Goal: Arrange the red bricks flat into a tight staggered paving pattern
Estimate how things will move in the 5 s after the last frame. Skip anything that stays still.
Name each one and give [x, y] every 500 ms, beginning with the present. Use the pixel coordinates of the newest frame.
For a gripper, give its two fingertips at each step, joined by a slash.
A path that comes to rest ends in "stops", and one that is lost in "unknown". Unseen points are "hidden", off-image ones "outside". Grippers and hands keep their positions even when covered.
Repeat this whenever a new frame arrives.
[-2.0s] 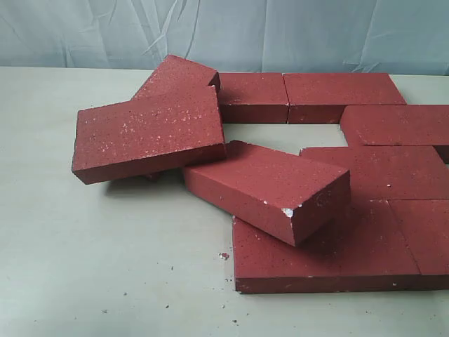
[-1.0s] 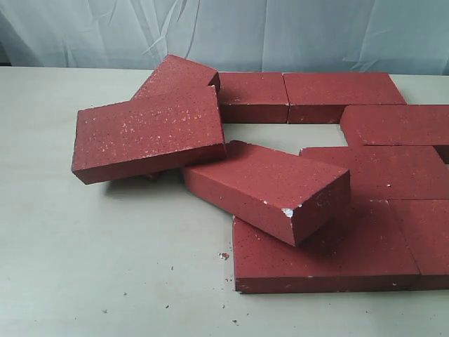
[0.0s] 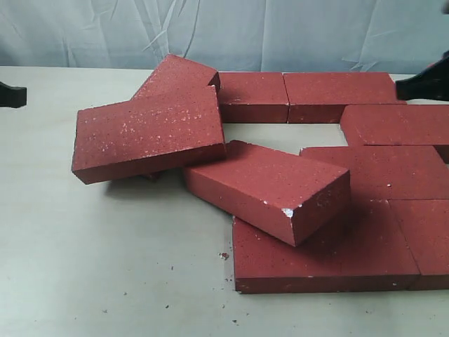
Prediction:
red brick with chipped corner: [267, 191] [267, 191] [267, 191] [266, 191] [262, 187] [253, 181] [248, 178] [247, 176] [246, 175] [246, 180] [246, 180]
white-speckled red brick: [149, 135] [149, 135] [149, 135] [148, 134] [135, 143] [106, 157] [79, 165] [77, 164] [73, 167] [62, 171] [62, 171]
plain red brick: [165, 114] [165, 114] [164, 113] [164, 113] [151, 118] [126, 130] [107, 144] stops
robot's left gripper: outside [29, 107]/[29, 107] [30, 96]/[30, 96] outside outside outside outside outside outside outside [54, 75]/[55, 75]
robot's right gripper: [429, 75]/[429, 75] [317, 81]/[317, 81] [260, 83]/[260, 83] [224, 96]/[224, 96] [195, 101]/[195, 101] [164, 113]/[164, 113] [152, 117]/[152, 117] [191, 99]/[191, 99] [158, 148]/[158, 148] [170, 123]/[170, 123] [236, 74]/[236, 74]

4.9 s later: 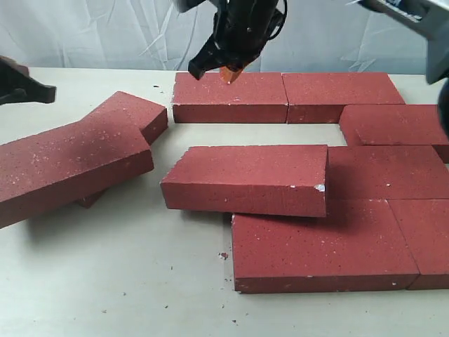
red brick with chipped corner: [246, 180] [246, 180] [246, 180] [246, 180] [246, 180] [246, 180] [246, 178] [242, 167] [229, 147] [220, 151] [219, 172]
white-speckled red brick: [62, 171] [62, 170] [62, 170] [61, 174] [56, 177] [53, 175] stops
robot's left gripper: [27, 75]/[27, 75] [102, 102]/[102, 102] [131, 157]/[131, 157] [142, 156]/[142, 157] [144, 161]/[144, 161] [160, 174]/[160, 174] [167, 173]/[167, 173] [173, 173]/[173, 173] [151, 143]/[151, 143] [150, 145]/[150, 145] [150, 141]/[150, 141]
robot's right gripper: [224, 81]/[224, 81] [340, 135]/[340, 135] [353, 166]/[353, 166] [348, 172]/[348, 172] [351, 176]/[351, 176] [340, 177]/[340, 177] [339, 178]/[339, 178] [329, 179]/[329, 179] [305, 145]/[305, 145] [297, 147]/[297, 147] [303, 149]/[303, 149]

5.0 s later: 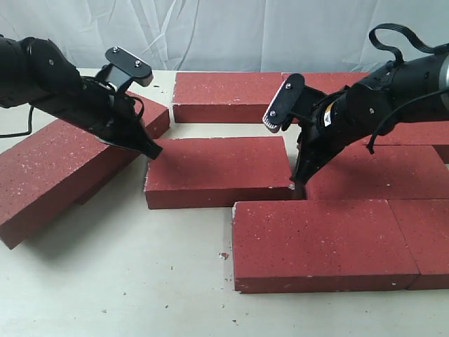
red brick with chipped corner: [219, 172] [219, 171] [219, 171] [220, 168] [220, 159] [220, 159] [220, 158] [221, 157] [221, 155] [222, 149] [223, 143]
robot's left gripper: [150, 141]/[150, 141] [150, 148]/[150, 149] [164, 202]/[164, 202] [173, 200]/[173, 200] [178, 178]/[178, 178] [177, 177]/[178, 177] [175, 191]/[175, 191] [179, 175]/[179, 175] [177, 189]/[177, 190] [180, 172]/[180, 172] [182, 157]/[182, 157]
robot's right gripper: [303, 149]/[303, 149] [286, 139]/[286, 139] [258, 179]/[258, 179] [253, 182]/[253, 182] [262, 164]/[262, 164] [266, 176]/[266, 176] [260, 186]/[260, 186] [264, 169]/[264, 169] [268, 198]/[268, 198] [267, 177]/[267, 177] [271, 166]/[271, 166]

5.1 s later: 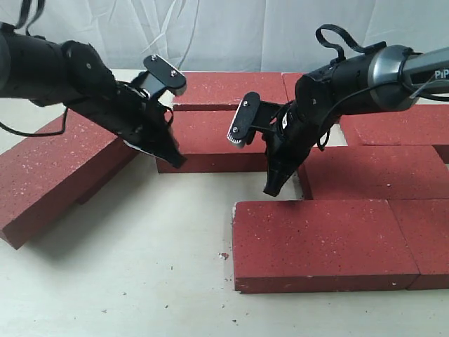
red brick with chipped corner: [223, 141] [223, 141] [223, 141] [226, 140] [232, 138] [232, 138] [233, 137] [235, 136] [238, 135] [244, 135] [253, 135]
robot's left gripper: [178, 150]/[178, 151] [150, 148]/[150, 148] [153, 140]/[153, 140] [168, 142]/[168, 142] [170, 140]/[170, 140] [161, 141]/[162, 141] [163, 146]/[163, 146] [169, 138]/[170, 138] [172, 141]/[172, 142] [175, 144]/[176, 144] [189, 144]/[190, 144]
robot's right gripper: [272, 166]/[272, 166] [268, 152]/[268, 152] [269, 147]/[269, 147] [268, 147]/[268, 147] [275, 163]/[275, 163] [272, 174]/[272, 174] [270, 174]/[270, 174] [259, 153]/[259, 153] [268, 147]/[268, 147] [277, 138]/[277, 138] [301, 130]/[301, 130]

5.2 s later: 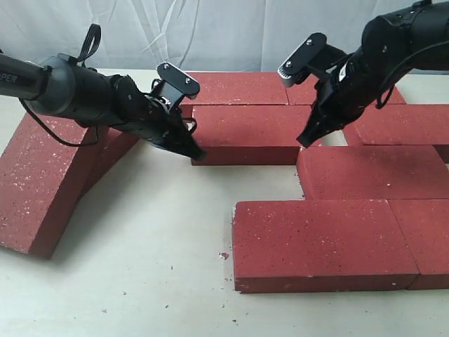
red brick with chipped corner: [256, 135] [258, 134] [267, 135] [278, 134] [288, 134] [292, 134] stops
robot's left gripper: [190, 140]/[190, 141] [196, 134]/[196, 135] [197, 153]/[198, 153] [219, 147]/[219, 147] [230, 152]/[230, 152] [229, 153]/[229, 153] [198, 124]/[199, 124] [45, 78]/[45, 78] outside [6, 154]/[7, 154] outside
robot's right gripper: [319, 125]/[319, 125] [330, 118]/[330, 118] [329, 116]/[329, 116] [329, 116]/[329, 116] [328, 116]/[328, 116] [328, 115]/[328, 115] [324, 114]/[324, 114] [274, 126]/[274, 126] [272, 125]/[272, 125] stops

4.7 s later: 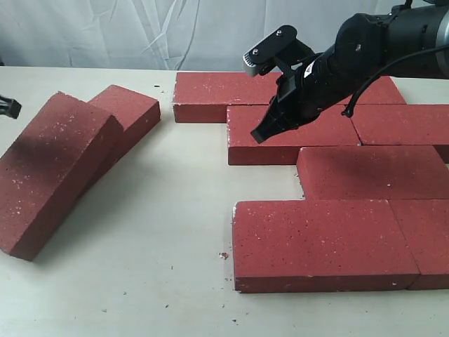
white-speckled red brick: [48, 173] [48, 173] [98, 168] [99, 168] stops
plain red brick: [96, 139] [96, 139] [112, 130] stops
robot's left gripper: outside [15, 145]/[15, 145] [70, 139]/[70, 139] [84, 128]/[84, 128] [41, 197]/[42, 197] [73, 222]/[73, 223] [45, 261]/[45, 261] [45, 278]/[46, 278] [42, 144]/[43, 144] [7, 153]/[32, 150] [40, 183]/[54, 177]
robot's right gripper: [271, 122]/[271, 122] [271, 121]/[271, 121] [270, 120]/[270, 120] [266, 117]/[266, 117] [226, 88]/[226, 88] [187, 79]/[187, 79] [181, 84]/[181, 84] [197, 92]/[197, 92] [224, 91]/[224, 91] [248, 105]/[248, 105] [266, 123]/[266, 123]

